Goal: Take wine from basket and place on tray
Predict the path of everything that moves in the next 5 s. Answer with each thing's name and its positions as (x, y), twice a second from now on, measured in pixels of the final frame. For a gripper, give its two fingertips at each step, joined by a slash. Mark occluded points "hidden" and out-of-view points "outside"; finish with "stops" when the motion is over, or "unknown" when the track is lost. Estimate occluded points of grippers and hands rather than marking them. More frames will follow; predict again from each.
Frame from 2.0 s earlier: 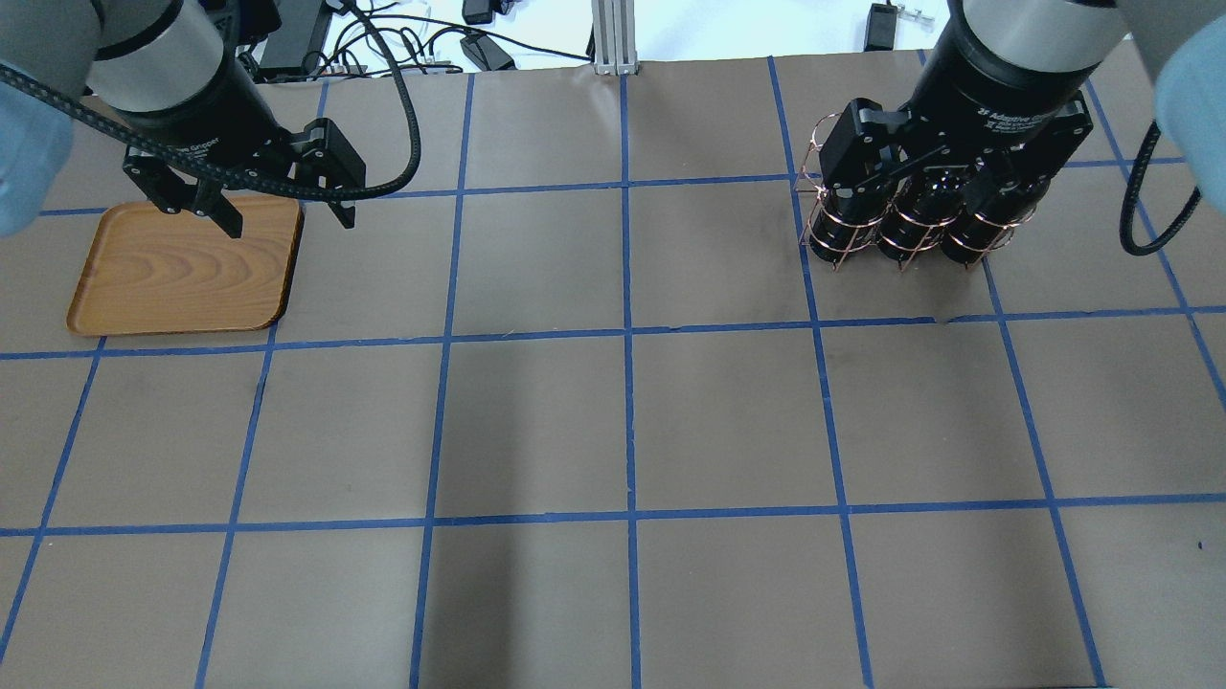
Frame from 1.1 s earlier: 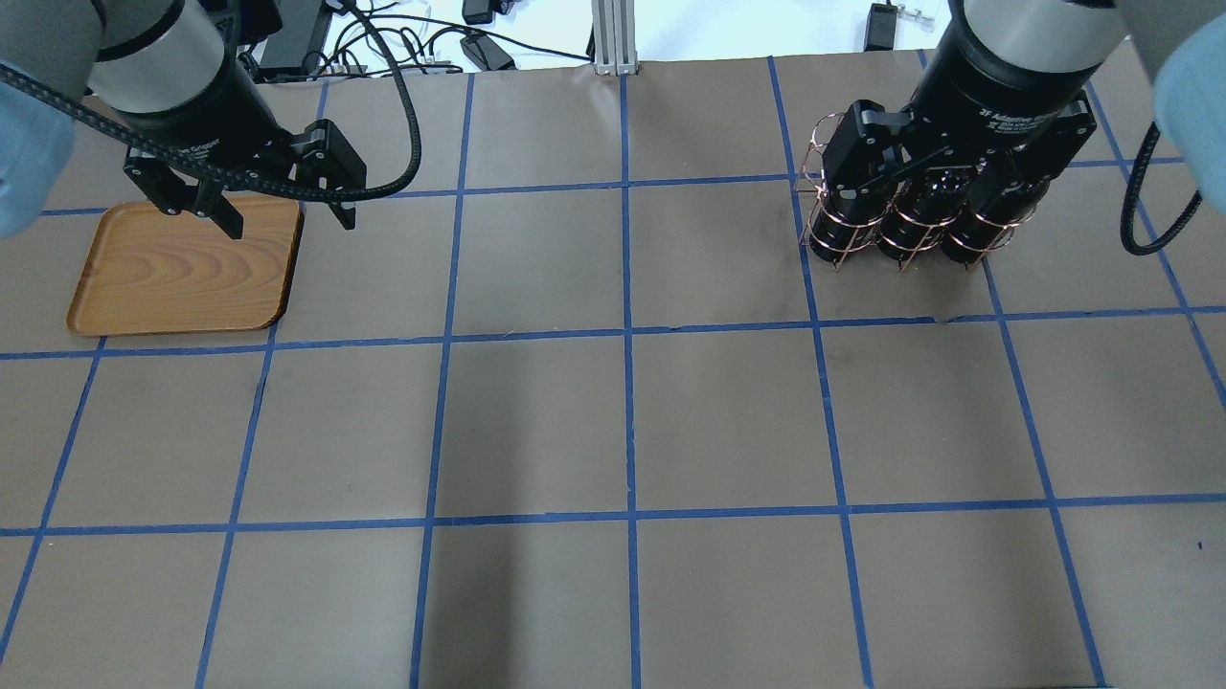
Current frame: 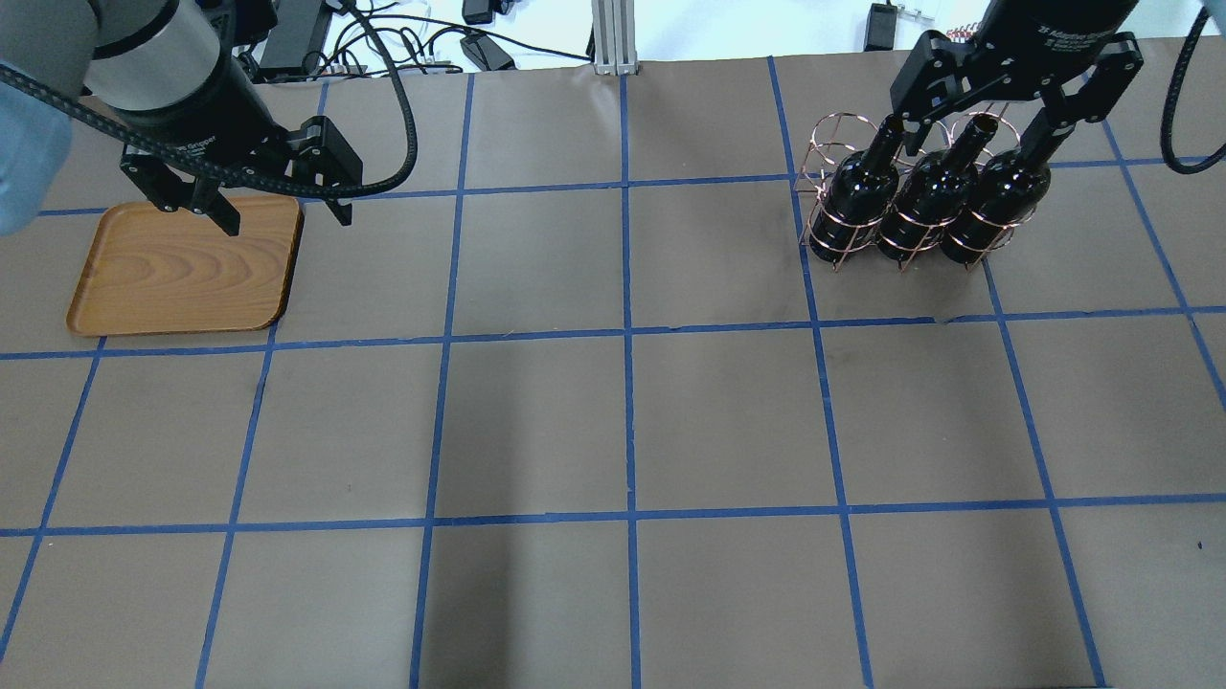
dark wine bottle: (933, 193) (933, 193) (933, 193) (933, 193) (933, 193) (934, 189) (950, 163) (978, 184) (860, 280) (741, 337) (639, 412)
robot's right gripper: (915, 146)/(1025, 149) (966, 132)/(1060, 132) (954, 131)/(1040, 132) (951, 127)/(1027, 129) (955, 130)/(1003, 133) (964, 133)/(994, 134) (985, 97)/(1018, 98) (1011, 106)/(1050, 105) (876, 205)/(915, 205) (728, 277)/(763, 282) (616, 366)/(649, 375)

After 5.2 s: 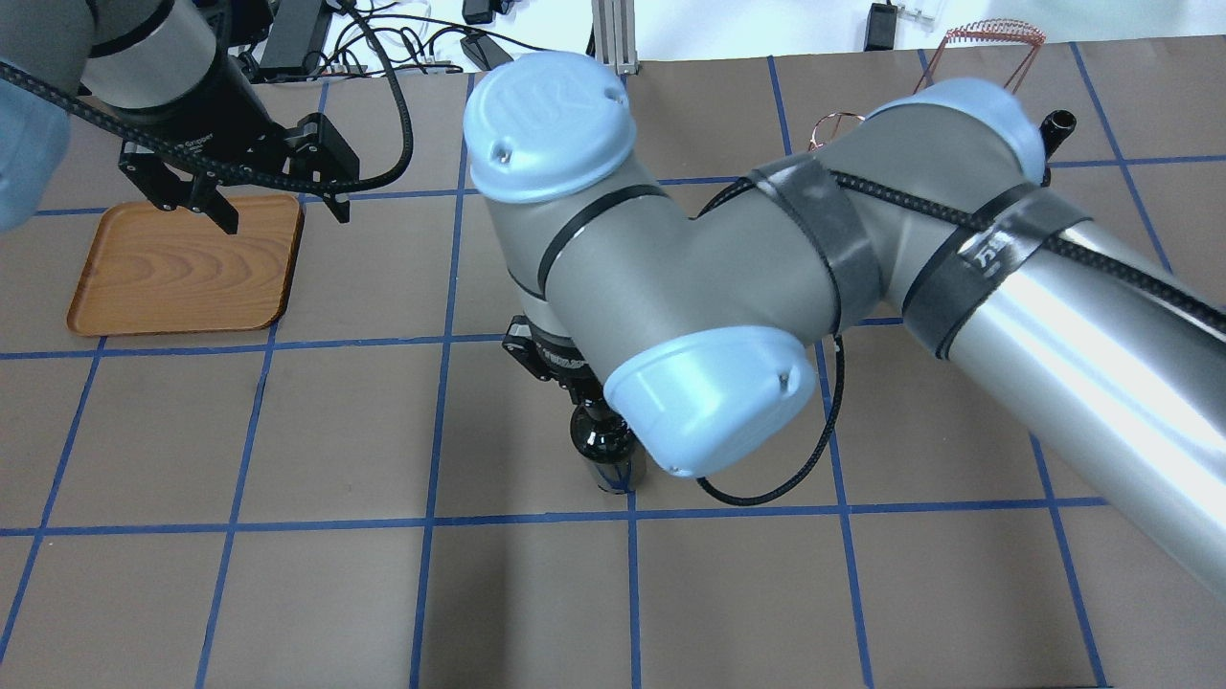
dark wine bottle: (603, 438) (573, 454) hidden hidden hidden hidden (529, 457) stops
robot's left gripper: (236, 222)/(340, 212) (237, 222)/(341, 212) (237, 222)/(341, 212) (235, 231)/(340, 220) (207, 224)/(309, 218) (191, 226)/(294, 220) (193, 229)/(295, 222) (200, 228)/(302, 221) (257, 231)/(359, 226) (395, 290)/(497, 288) (449, 375)/(545, 375)
robot's right gripper: (587, 388)/(620, 398) (551, 410)/(581, 422) (505, 403)/(535, 415) (498, 409)/(528, 420) (496, 420)/(526, 432) (482, 410)/(540, 434) (498, 359)/(590, 386) (654, 285)/(759, 295) (817, 235)/(930, 233) (843, 229)/(957, 223) (851, 206)/(967, 201)

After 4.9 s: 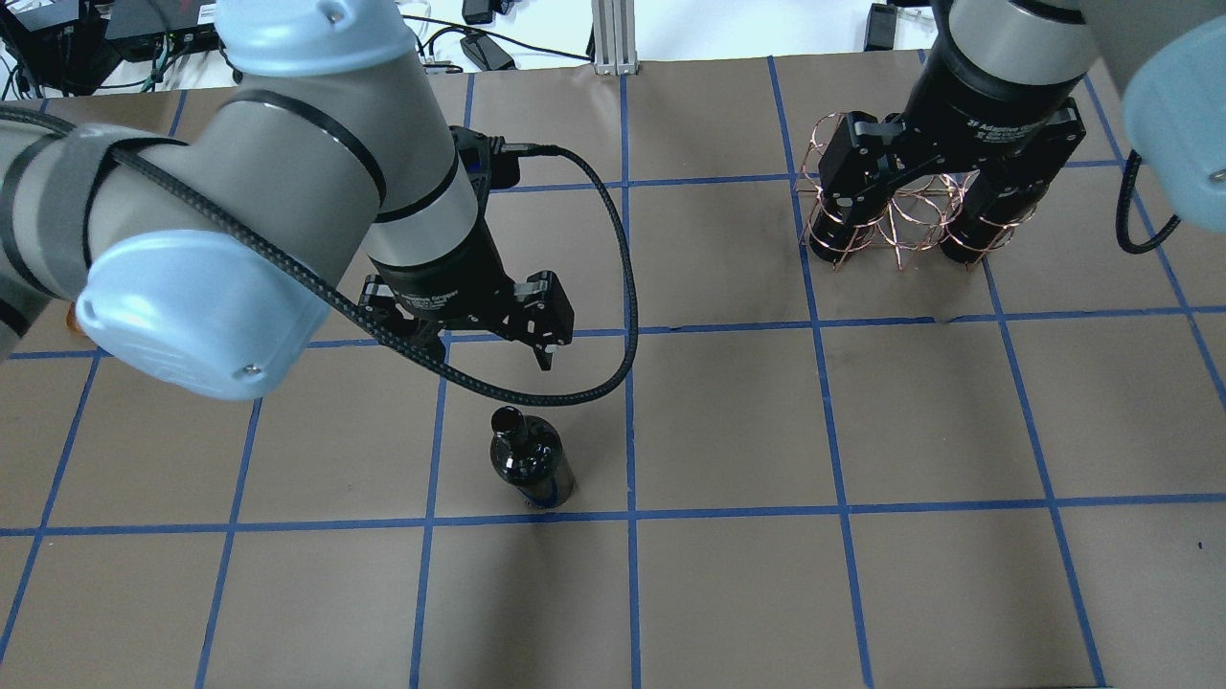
dark wine bottle: (529, 457) (529, 457) (529, 457) (530, 456) (532, 452) (527, 400) (454, 292) (334, 235) (224, 215) (156, 213) (130, 229)
robot's left gripper: (444, 358)/(542, 358) (462, 408)/(548, 410) (465, 426)/(544, 429) (489, 436)/(527, 436) (495, 432)/(528, 431) (487, 376)/(520, 376) (410, 262)/(442, 259) (263, 193)/(294, 191) (122, 167)/(152, 166) (52, 167)/(80, 166) (24, 185)/(51, 184)
robot's right gripper: (849, 214)/(964, 209) (855, 193)/(972, 188) stops

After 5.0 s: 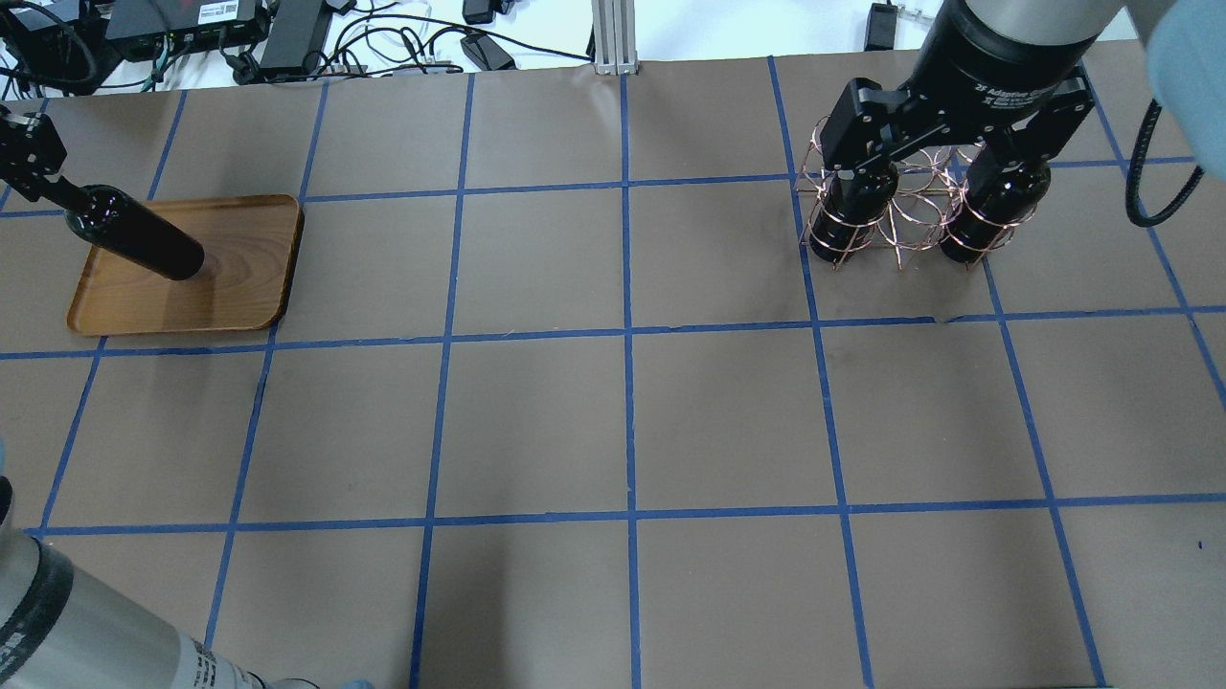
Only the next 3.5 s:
robot's left gripper: (24, 185)/(51, 184) (29, 187)/(56, 186) (24, 185)/(61, 183) outside/(74, 159) (31, 148)/(128, 148) (181, 175)/(285, 168) (285, 204)/(389, 202) (274, 210)/(381, 208)

